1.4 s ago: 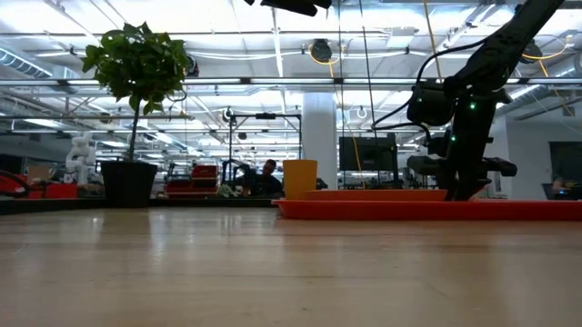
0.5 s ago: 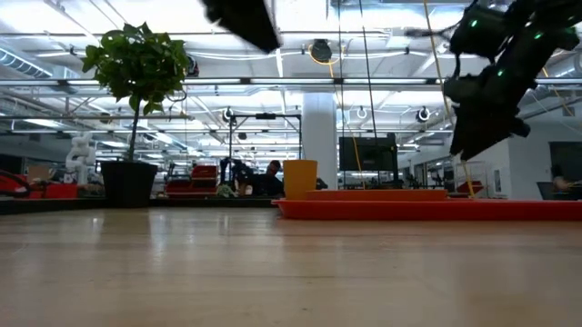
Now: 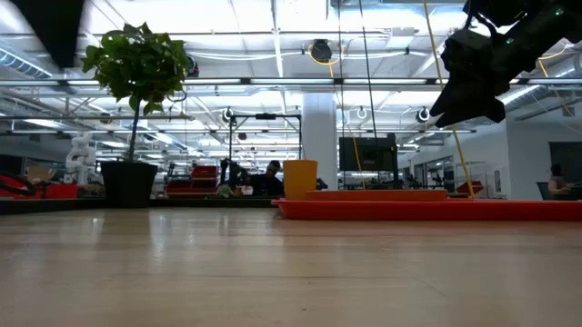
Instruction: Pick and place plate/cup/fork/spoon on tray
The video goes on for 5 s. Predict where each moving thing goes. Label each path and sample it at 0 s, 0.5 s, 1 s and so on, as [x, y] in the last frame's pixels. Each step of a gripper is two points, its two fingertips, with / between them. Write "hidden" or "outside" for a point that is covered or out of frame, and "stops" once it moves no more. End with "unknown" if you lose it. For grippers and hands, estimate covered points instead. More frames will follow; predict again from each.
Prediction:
metal spoon with yellow handle: hidden hidden hidden hidden hidden [60, 207] [135, 168] [215, 100] [291, 13] [308, 16] [312, 12]
robot's left gripper: [69, 75]/[78, 69] outside outside outside outside [38, 218]/[44, 219] [128, 203]/[133, 203] [249, 80]/[252, 77] [298, 2]/outside outside outside
robot's right gripper: [433, 107]/[439, 117] [421, 77]/[424, 91] [411, 25]/[410, 42] [406, 3]/[403, 20] [405, 6]/[403, 24] [407, 13]/[406, 31] [398, 18]/[397, 36] outside/[353, 21] [319, 9]/[321, 34] [314, 9]/[317, 36] [313, 4]/[315, 22]

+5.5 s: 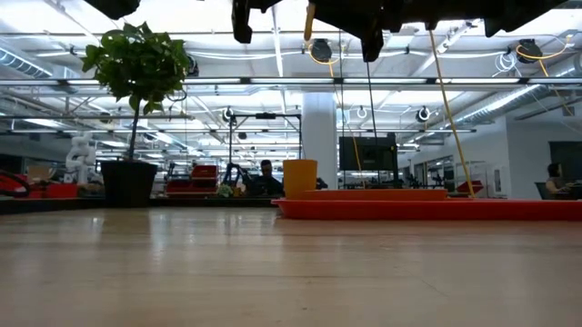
metal spoon with yellow handle: [311, 9] [310, 7] [312, 5] [312, 4] [313, 5] [326, 8] [354, 6] [363, 14] [359, 20] [357, 19] [343, 24]
robot's right gripper: outside/[314, 8] outside/[313, 4] outside outside outside outside outside outside [350, 3]/[346, 11] [347, 2]/[343, 10] [341, 11]/[337, 21]

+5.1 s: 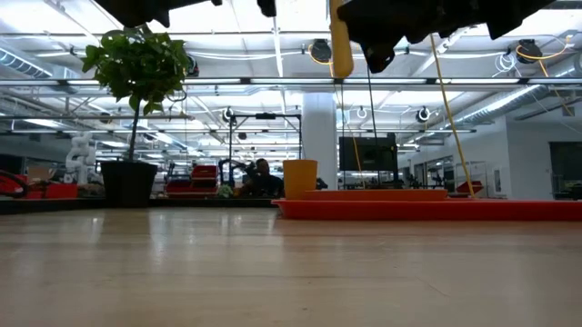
metal spoon with yellow handle: [339, 25] [335, 48] [330, 67] [326, 83] [336, 99] [339, 103] [356, 96] [388, 99] [445, 137] [454, 145] [475, 175]
robot's left gripper: outside outside [293, 34]/[293, 34] [287, 48]/[288, 47] [308, 63]/[308, 63] [308, 65]/[308, 64] [295, 60]/[310, 52] [250, 9]/outside [246, 20]/[265, 14] stops
robot's right gripper: [337, 15]/[333, 28] [338, 43]/[347, 55] [343, 49]/[358, 58] [330, 79]/[348, 76] [334, 99]/[345, 93] [334, 99]/[338, 97] [338, 87]/[341, 86] [382, 93]/[385, 94] [442, 133]/[445, 133] [445, 139]/[449, 139] [470, 172]/[474, 172]

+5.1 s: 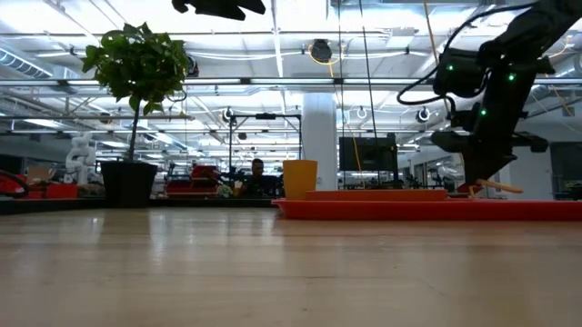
metal spoon with yellow handle: [480, 183] [480, 188] [479, 199] [478, 201] stops
robot's left gripper: [247, 18]/[265, 12] [247, 17]/[266, 11] [248, 13]/[267, 7] [249, 13]/[267, 7] [249, 13]/[267, 7] [249, 12]/[267, 7] [250, 6]/[267, 4] [234, 37]/[248, 33] [212, 96]/[214, 96] [217, 108]/[218, 108] [214, 106]/[214, 105]
robot's right gripper: [470, 176]/[474, 176] [473, 183]/[478, 183] [470, 197]/[474, 197] [471, 201]/[476, 201] [470, 201]/[478, 201] [460, 185]/[468, 185] [430, 143]/[433, 145] [417, 110]/[416, 112] [423, 104]/[423, 104] [449, 96]/[449, 96] [478, 89]/[478, 89]

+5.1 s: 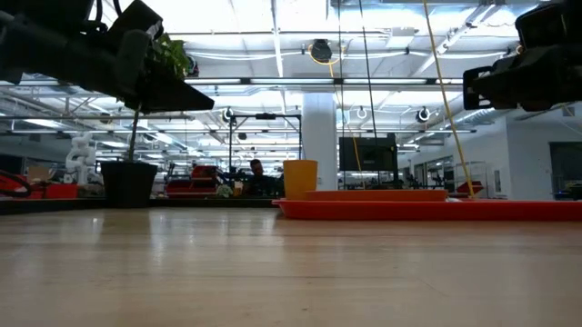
robot's left gripper: [215, 105]/[215, 104] [216, 103]/[216, 102] [216, 103]/[216, 102] [215, 101]/[216, 100] [174, 139]/[174, 138] [165, 81]/[165, 81] [150, 31]/[150, 31] [155, 74]/[155, 74] [147, 67]/[147, 67] [140, 78]/[140, 78] [140, 78]/[137, 76]
robot's right gripper: [475, 95]/[475, 95] [465, 86]/[465, 86] stops

